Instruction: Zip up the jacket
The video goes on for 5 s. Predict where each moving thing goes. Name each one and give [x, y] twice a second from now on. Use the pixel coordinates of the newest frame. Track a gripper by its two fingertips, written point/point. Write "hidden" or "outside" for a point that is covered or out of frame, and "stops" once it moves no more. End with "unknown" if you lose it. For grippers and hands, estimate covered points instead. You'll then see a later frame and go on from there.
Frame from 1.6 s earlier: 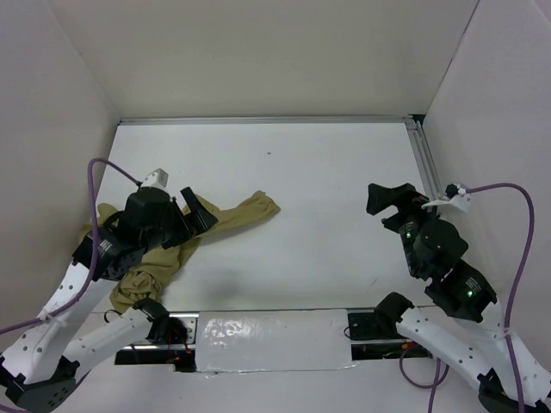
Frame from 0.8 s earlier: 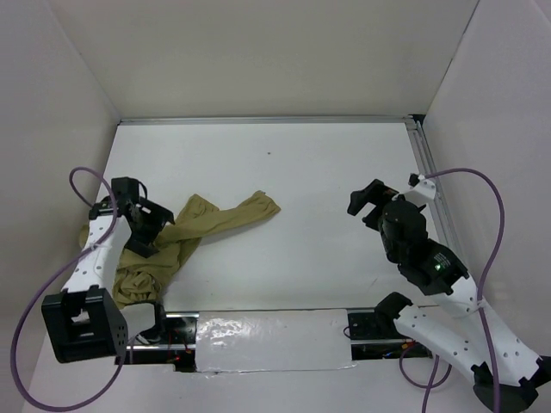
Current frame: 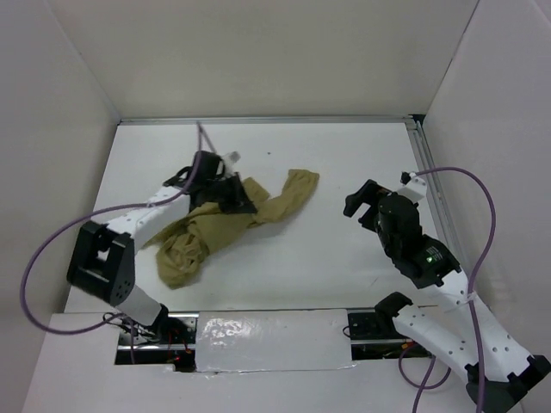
olive green jacket: [220, 223] [261, 217] [297, 213] [325, 207] [354, 201] [364, 202] [343, 216] [323, 229] [315, 235] [316, 235] [260, 215]
robot's left gripper: [255, 210]/[255, 210] [240, 205]/[261, 200] [236, 192]/[256, 183] [269, 178]/[269, 178] [268, 137]/[268, 137] [228, 152]/[228, 152] [213, 197]/[239, 196] [221, 232]/[244, 230] [233, 227]/[257, 223] [241, 209]/[241, 209] [147, 124]/[147, 124]
robot's right gripper: [348, 197]/[376, 210] [341, 205]/[369, 216] [328, 209]/[353, 220] [328, 213]/[328, 213] [338, 164]/[338, 164] [332, 78]/[332, 78] [318, 147]/[343, 151] [318, 231]/[345, 233] [304, 269]/[329, 264] [313, 253]/[313, 253] [278, 252]/[278, 252]

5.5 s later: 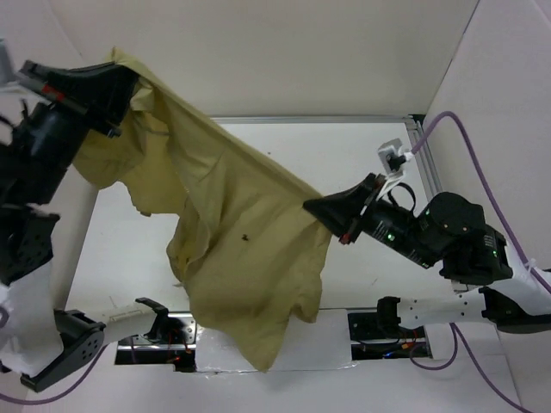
olive green jacket: [220, 215] [272, 233] [275, 227] [276, 219] [275, 214] [280, 206] [296, 185] [297, 182] [297, 182] [298, 182] [304, 181]
robot's left gripper: [139, 56]/[139, 56] [293, 118]/[293, 118] [270, 104]/[273, 104] [239, 150]/[263, 147] [214, 241]/[237, 234] [238, 213]/[258, 204] [246, 183]/[266, 176] [188, 240]/[208, 223] [192, 247]/[207, 233] [196, 231]/[196, 231] [249, 210]/[249, 210]
robot's right gripper: [305, 201]/[305, 201] [337, 190]/[337, 190] [346, 166]/[346, 166] [322, 171]/[348, 177] [297, 246]/[325, 251] [317, 203]/[340, 215] [322, 168]/[347, 178] [291, 220]/[318, 224] [284, 222]/[312, 226] [291, 220]/[318, 225] [311, 228]/[339, 236]

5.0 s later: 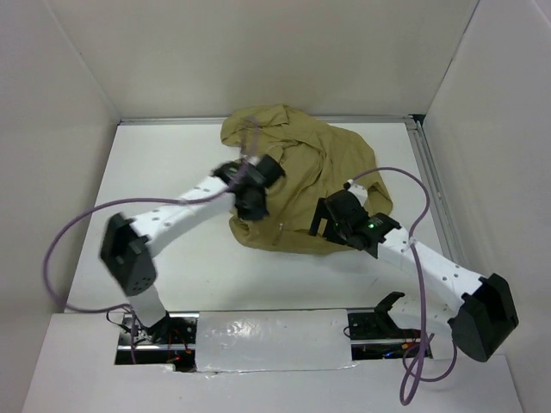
robot's left gripper: [256, 220]/[256, 220] [246, 268]/[277, 272] [212, 263]/[236, 252] [222, 258]/[244, 249] [236, 264]/[254, 259] [253, 253]/[262, 258] [262, 245]/[266, 256] [268, 248]/[268, 249] [265, 247]/[269, 258] [273, 262]/[278, 269] [278, 263]/[278, 263]
robot's right gripper: [313, 229]/[340, 237] [316, 238]/[343, 246] [270, 250]/[294, 252] [269, 254]/[269, 254] [261, 241]/[261, 241] [260, 239]/[260, 239] [258, 237]/[258, 237] [261, 235]/[261, 235] [270, 246]/[270, 246] [275, 251]/[275, 251] [275, 251]/[275, 251]

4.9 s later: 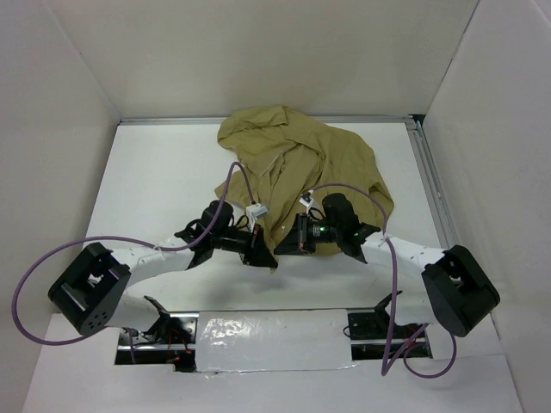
robot's left gripper: [278, 263]/[278, 263] [276, 260]/[278, 262] [276, 258]/[278, 261] [276, 258]/[277, 259] [276, 260]/[276, 260] [272, 255]/[272, 255] [253, 257]/[253, 257] [253, 258]/[253, 258] [252, 257]/[252, 257] stops
robot's right gripper: [275, 251]/[275, 251] [275, 247]/[275, 247] [274, 250]/[274, 250] [275, 250]/[275, 250] [276, 248]/[276, 248] [277, 238]/[288, 241] [288, 216]/[301, 219] [287, 220]/[300, 223] [287, 219]/[297, 221] [296, 221]/[296, 221] [298, 223]/[298, 223]

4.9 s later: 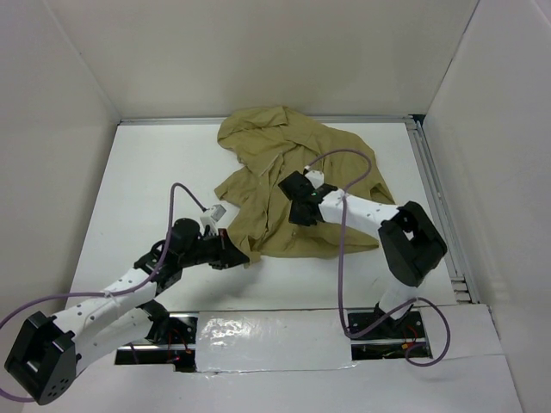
olive green jacket: [301, 185] [298, 187] [300, 188] [300, 188] [300, 189] [300, 192] [299, 196] [299, 197] [298, 197] [298, 197] [295, 201]
robot's left gripper: [248, 258]/[248, 258] [252, 252]/[252, 252] [252, 250]/[252, 250] [252, 250]/[252, 250] [252, 249]/[252, 249] [252, 247]/[252, 247] stops
robot's right gripper: [299, 221]/[299, 221] [299, 220]/[300, 220] [297, 239]/[298, 239] [290, 241]/[298, 241] [294, 238]/[294, 238] [297, 241]/[297, 241] [287, 271]/[287, 271] [287, 276]/[293, 275] [281, 274]/[290, 274] [284, 272]/[284, 272] [278, 246]/[278, 246]

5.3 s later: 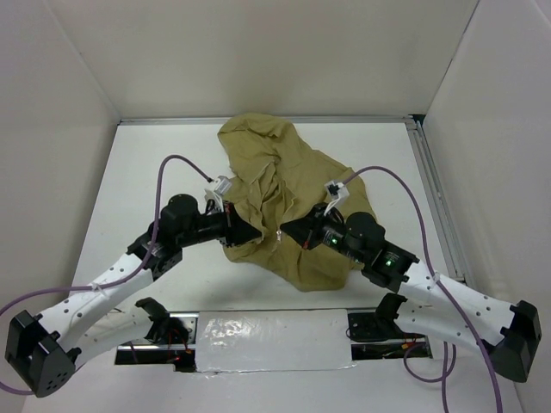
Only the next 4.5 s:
robot's left gripper: [261, 232]/[261, 232] [264, 232]/[264, 232] [267, 231]/[267, 231] [266, 231]/[266, 231] [264, 228]/[264, 228] [267, 232]/[267, 232] [267, 234]/[267, 234] [269, 235]/[272, 238] [268, 236]/[272, 240] [272, 239]/[272, 239]

